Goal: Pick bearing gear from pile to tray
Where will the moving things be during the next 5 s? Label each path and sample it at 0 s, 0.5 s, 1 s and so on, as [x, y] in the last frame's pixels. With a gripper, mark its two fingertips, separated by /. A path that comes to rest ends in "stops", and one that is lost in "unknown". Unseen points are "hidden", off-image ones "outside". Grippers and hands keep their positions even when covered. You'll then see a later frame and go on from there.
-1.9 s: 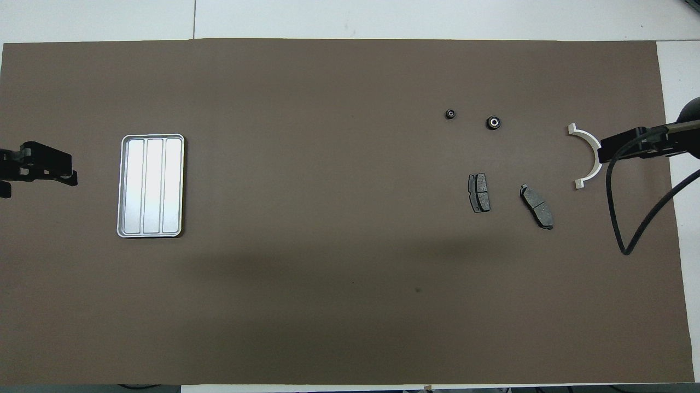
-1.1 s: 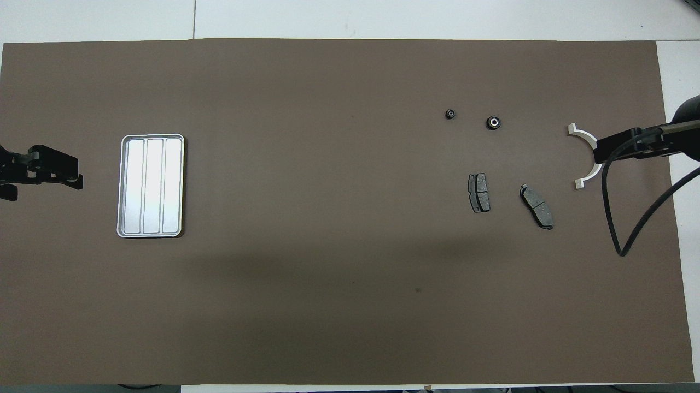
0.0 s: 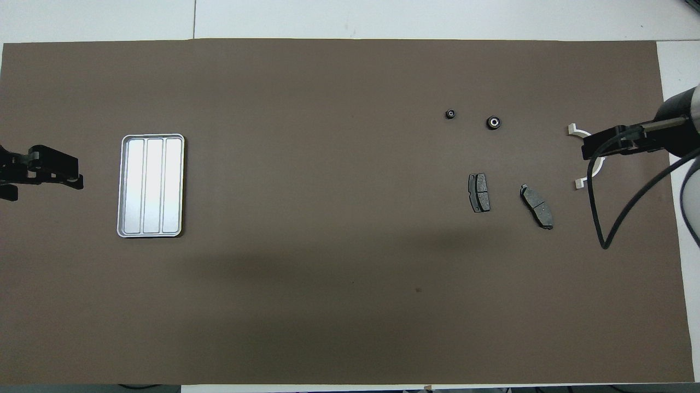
robot's right gripper: [646, 144]/[586, 151] [582, 130]/[534, 135] [529, 132]/[488, 132] [516, 133]/[479, 131] [512, 129]/[475, 127] [515, 124]/[480, 121] [513, 119]/[486, 117] [512, 120]/[485, 118] [506, 121]/[490, 119] [504, 122]/[491, 120] [497, 132]/[481, 130]

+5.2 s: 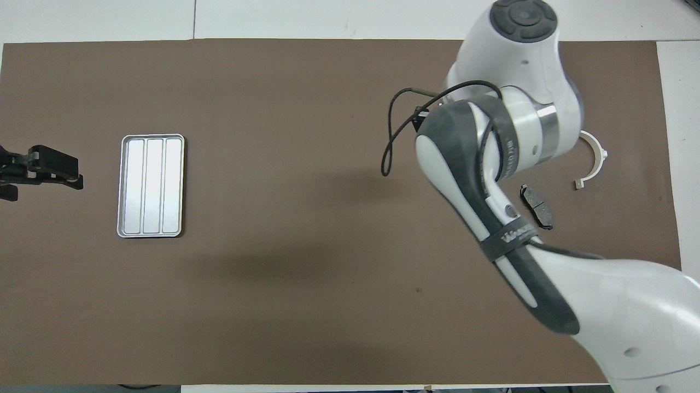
robot's left gripper: [75, 182]/[13, 193] [75, 182]/[13, 193] [75, 182]/[13, 193] [75, 182]/[13, 193] [75, 182]/[13, 193] [75, 182]/[13, 193] [89, 171]/[28, 190] [190, 156]/[144, 184] [289, 160]/[252, 183] [315, 169]/[283, 189] [317, 184]/[294, 198]
robot's right gripper: [448, 148]/[432, 143] [345, 190]/[332, 180] [315, 200]/[304, 191] [316, 199]/[305, 191] [318, 201]/[301, 188] [345, 188]/[314, 166] [438, 122]/[398, 114] [480, 111]/[442, 108] [475, 114]/[438, 112] [470, 117]/[437, 115] [470, 118]/[438, 116]

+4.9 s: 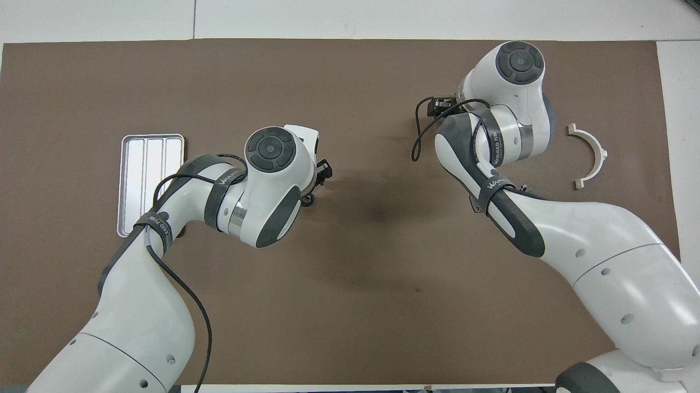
larger black bearing gear: [307, 199] hidden hidden hidden [169, 194] [142, 205] [145, 211] [148, 215] [152, 215] [153, 215] hidden
robot's left gripper: [317, 182]/[293, 198] [316, 188]/[296, 200] [313, 191]/[301, 198] [258, 171]/[245, 179] [164, 189]/[149, 193] [152, 202]/[137, 204] [157, 207]/[143, 209] [153, 209]/[139, 210] [157, 210]/[143, 211] [163, 209]/[138, 211] [164, 193]/[125, 196]
robot's right gripper: [470, 117]/[437, 115] [464, 117]/[444, 116] [460, 116]/[451, 115] [460, 120]/[451, 119] [452, 130]/[442, 129] [355, 170]/[345, 165] [292, 204]/[284, 198] [292, 196]/[284, 191] [297, 199]/[290, 194] [299, 196]/[291, 191] [313, 201]/[293, 187]

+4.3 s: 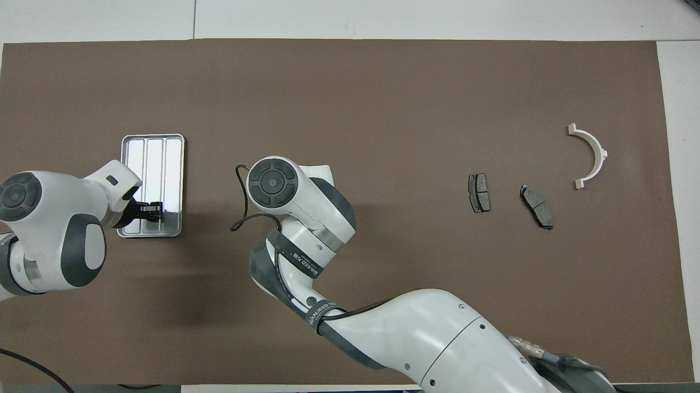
smaller black bearing gear: hidden hidden hidden [296, 193] hidden hidden hidden hidden hidden hidden [147, 170]
robot's left gripper: [159, 210]/[145, 212] [166, 201]/[127, 203] [171, 177]/[132, 188] [268, 166]/[231, 184] [315, 176]/[285, 191] [309, 182]/[286, 194] [306, 186]/[287, 195] [305, 185]/[287, 194] [300, 187]/[291, 191] [214, 165]/[204, 169] [142, 165]/[132, 167]
robot's right gripper: [298, 197]/[290, 192] [301, 197]/[291, 190] [332, 179]/[300, 154] [431, 127]/[382, 114] [561, 91]/[506, 96] [596, 88]/[542, 94] [623, 85]/[566, 93] [659, 114]/[596, 124] [671, 162]/[605, 172] [673, 168]/[608, 176] [673, 170]/[609, 177]

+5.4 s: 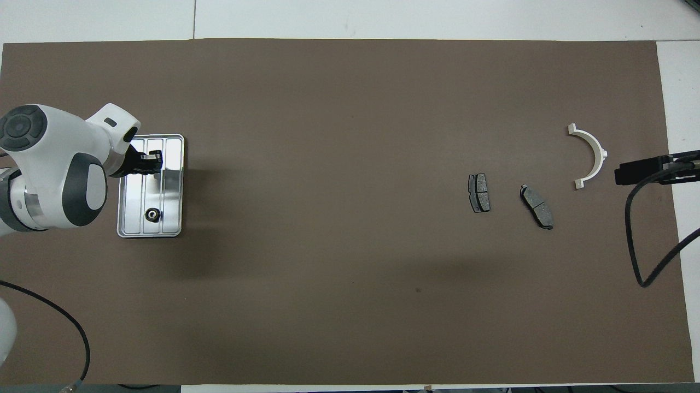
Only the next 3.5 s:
robot's left gripper: [154, 166]/[145, 168] [156, 168]/[147, 170] [158, 164]/[131, 169] [107, 160]/[58, 171] [57, 190]/outside [68, 186]/[11, 199] [77, 184]/[21, 197] [74, 177]/[17, 189]

